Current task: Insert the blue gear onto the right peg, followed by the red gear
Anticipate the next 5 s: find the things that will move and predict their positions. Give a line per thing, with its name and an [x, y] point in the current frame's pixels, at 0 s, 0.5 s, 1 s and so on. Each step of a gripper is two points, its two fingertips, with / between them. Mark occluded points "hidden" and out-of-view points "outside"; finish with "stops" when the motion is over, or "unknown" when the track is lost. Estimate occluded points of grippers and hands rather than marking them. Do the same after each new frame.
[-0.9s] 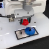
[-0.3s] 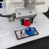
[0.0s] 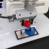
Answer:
red gear: [27, 24] [27, 24] [28, 24] [30, 25] [30, 27] [30, 27] [31, 27] [31, 27] [32, 27] [32, 27] [32, 27]
robot gripper: [23, 25]/[31, 24] [23, 25]/[31, 24] [24, 26]/[32, 24] [26, 27]/[35, 25] [26, 28]/[34, 27] [26, 28]/[34, 27] [26, 28]/[35, 27] [27, 29]/[35, 27] [28, 28]/[36, 27] [28, 28]/[36, 27] [28, 28]/[36, 27]

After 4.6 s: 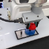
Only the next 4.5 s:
red gear: [32, 27] [32, 27] [31, 27] [31, 28] [31, 28] [31, 28] [31, 27] [31, 27] [31, 29] [31, 30]
robot gripper: [28, 28]/[37, 27] [28, 29]/[36, 27] [27, 29]/[35, 27] [27, 29]/[35, 28] [27, 29]/[35, 28] [27, 29]/[35, 28] [27, 29]/[35, 27] [27, 29]/[35, 27] [27, 31]/[35, 29] [27, 32]/[35, 30]

